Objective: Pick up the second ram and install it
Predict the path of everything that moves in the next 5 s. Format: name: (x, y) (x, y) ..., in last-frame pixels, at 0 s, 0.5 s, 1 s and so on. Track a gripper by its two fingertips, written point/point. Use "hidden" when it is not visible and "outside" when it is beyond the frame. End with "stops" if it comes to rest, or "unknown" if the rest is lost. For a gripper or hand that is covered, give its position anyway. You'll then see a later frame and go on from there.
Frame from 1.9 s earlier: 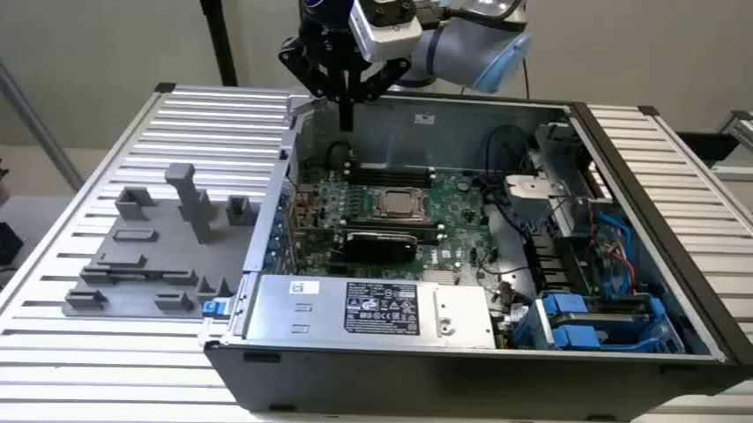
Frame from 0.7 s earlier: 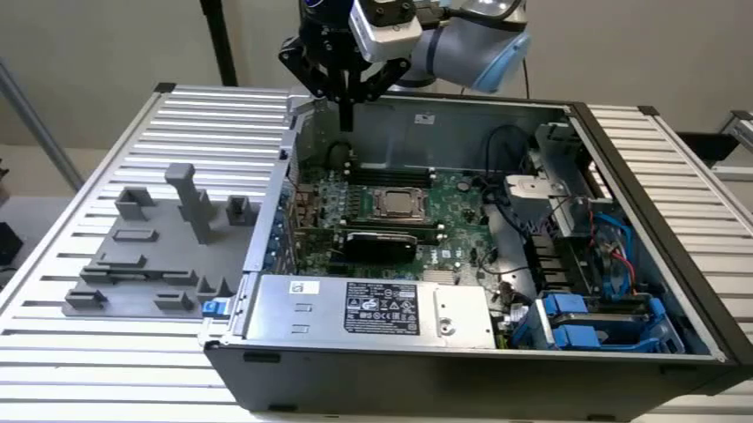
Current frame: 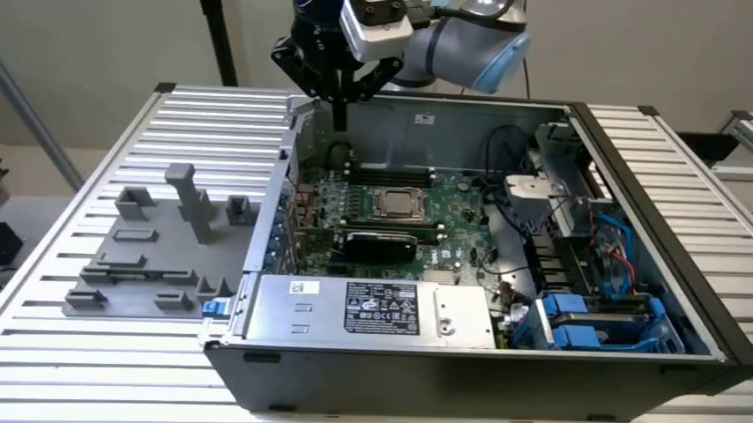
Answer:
gripper: (343, 128)/(343, 128) (323, 128)/(323, 128) (303, 127)/(303, 127) (283, 127)/(283, 127) (262, 127)/(262, 127) (241, 127)/(241, 127) (220, 128)/(220, 128) (199, 129)/(199, 129) (178, 130)/(178, 130) (158, 132)/(158, 132) (138, 136)/(138, 136)

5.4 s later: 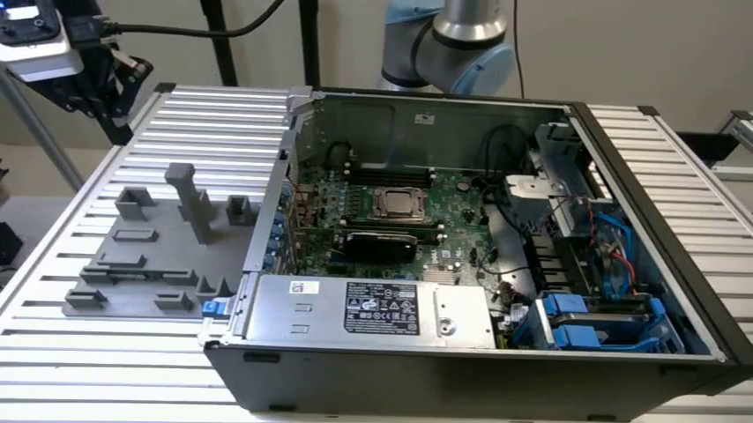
gripper: (126, 141)/(126, 141) (119, 148)/(119, 148) (113, 155)/(113, 155) (111, 159)/(111, 159) (109, 162)/(109, 162) stops

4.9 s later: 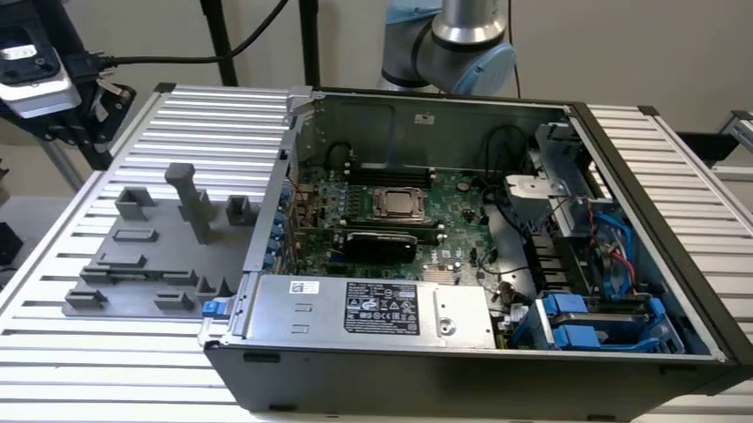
gripper: (105, 166)/(105, 166) (106, 168)/(106, 168) (106, 170)/(106, 170) (106, 172)/(106, 172) (107, 174)/(107, 174) (108, 176)/(108, 176) (108, 179)/(108, 179) (109, 181)/(109, 181) (110, 183)/(110, 183) stops

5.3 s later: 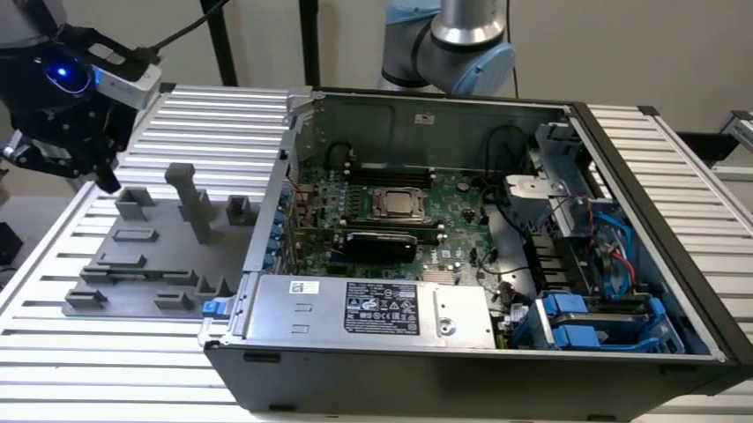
gripper: (112, 189)/(112, 189) (113, 192)/(113, 192) (115, 194)/(115, 194) (117, 197)/(117, 197) (118, 199)/(118, 199) (119, 200)/(119, 200) (119, 204)/(119, 204) (117, 210)/(117, 210) (120, 215)/(120, 215) (133, 187)/(100, 240) (135, 193)/(104, 245)

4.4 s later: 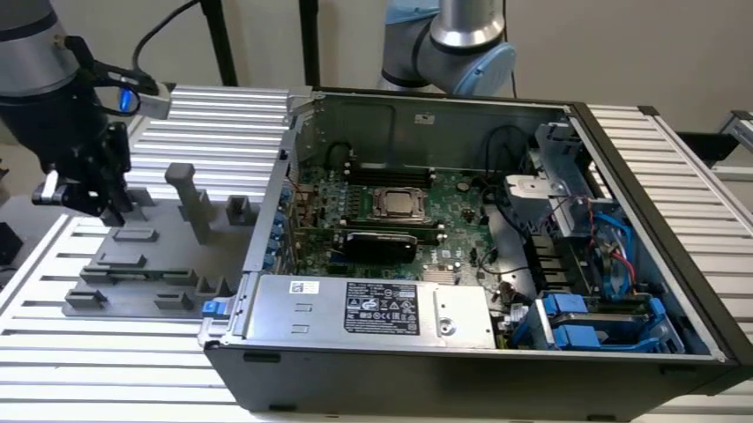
gripper: (132, 186)/(100, 239) (135, 191)/(103, 244) (137, 197)/(106, 251) (138, 204)/(108, 258) (139, 212)/(110, 266) (141, 219)/(112, 273) (143, 225)/(114, 280) (145, 230)/(117, 285) (147, 234)/(120, 289) (150, 238)/(123, 293) (152, 242)/(127, 296)

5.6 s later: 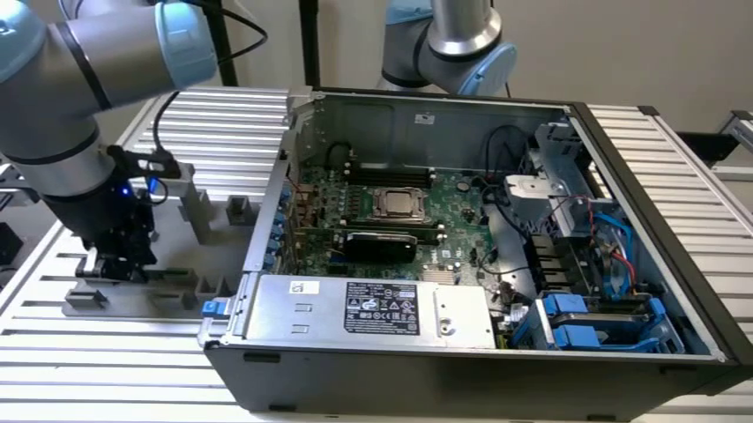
gripper: (154, 241)/(129, 296) (155, 242)/(130, 296) (155, 243)/(130, 297) (155, 244)/(131, 298) (148, 275)/(148, 275) (148, 275)/(148, 275) (148, 275)/(148, 275) (148, 275)/(148, 275) (147, 275)/(147, 275) (146, 272)/(146, 272) (141, 265)/(141, 265)

